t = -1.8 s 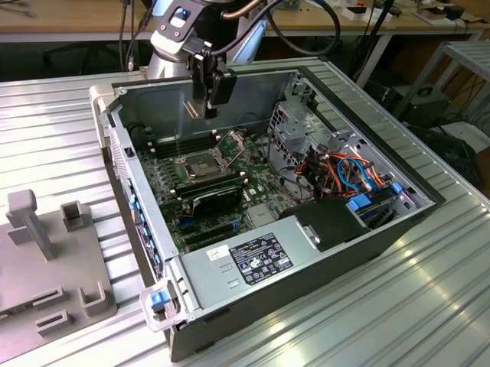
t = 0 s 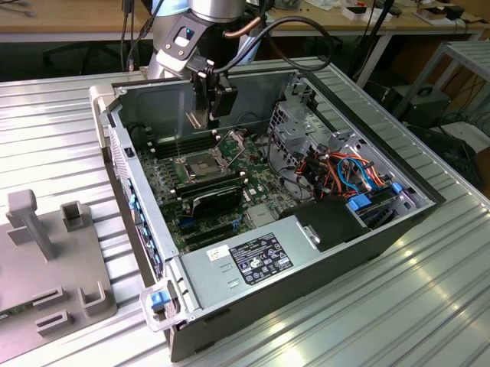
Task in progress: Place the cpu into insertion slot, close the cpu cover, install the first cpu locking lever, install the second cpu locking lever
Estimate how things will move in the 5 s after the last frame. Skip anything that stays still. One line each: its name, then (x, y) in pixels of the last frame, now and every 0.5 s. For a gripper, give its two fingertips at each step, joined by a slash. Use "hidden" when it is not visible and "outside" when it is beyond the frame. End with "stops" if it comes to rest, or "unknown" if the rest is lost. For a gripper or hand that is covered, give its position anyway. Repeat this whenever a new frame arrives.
square silver CPU: (201, 118) (200, 118) (200, 119) (200, 120) (200, 121) (199, 124) (199, 127) stops
gripper: (212, 128)/(202, 112) (212, 128)/(202, 112) (212, 129)/(202, 113) (212, 129)/(202, 113) (211, 131)/(202, 115) (211, 135)/(201, 119) stops

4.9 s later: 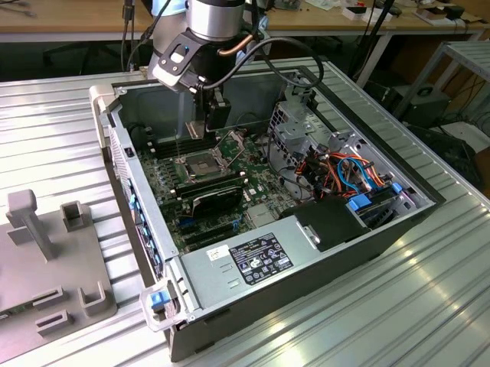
square silver CPU: (199, 128) (199, 129) (200, 131) (201, 134) (202, 136) (203, 138) (203, 141) (202, 145) (202, 148) (201, 150) (201, 153)
gripper: (209, 139)/(202, 122) (209, 139)/(202, 123) (210, 141)/(202, 125) (211, 143)/(202, 128) (212, 145)/(203, 130) (213, 147)/(203, 132) (213, 150)/(204, 135) (212, 154)/(203, 138) (212, 156)/(203, 140) (211, 157)/(202, 142) (210, 161)/(201, 146)

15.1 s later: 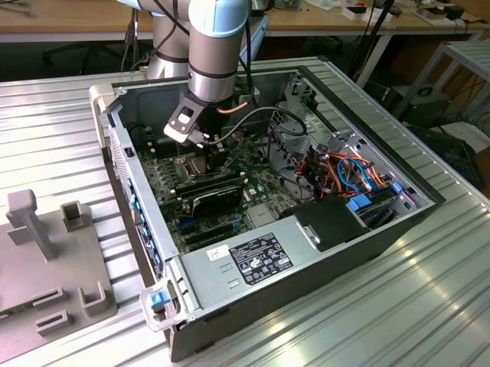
gripper: (210, 171)/(202, 156) (210, 171)/(202, 156) (211, 172)/(201, 155) (211, 171)/(201, 154) (211, 168)/(201, 151) (210, 164)/(202, 152) (207, 160)/(205, 157) stops

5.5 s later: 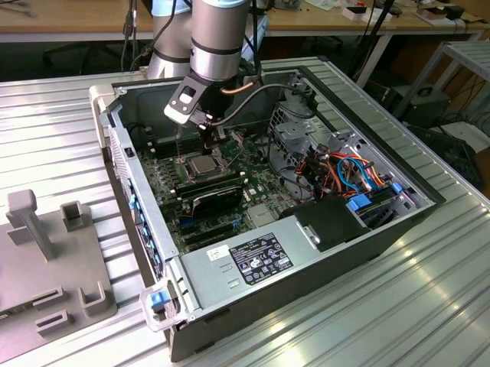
gripper: (207, 152)/(207, 152) (207, 150)/(207, 150) (208, 147)/(208, 146) (209, 141)/(208, 140) (209, 140)/(209, 140) (209, 140)/(209, 140) (210, 140)/(210, 140) (213, 139)/(212, 139) (213, 135)/(213, 135) (218, 133)/(218, 133) (231, 130)/(231, 130)

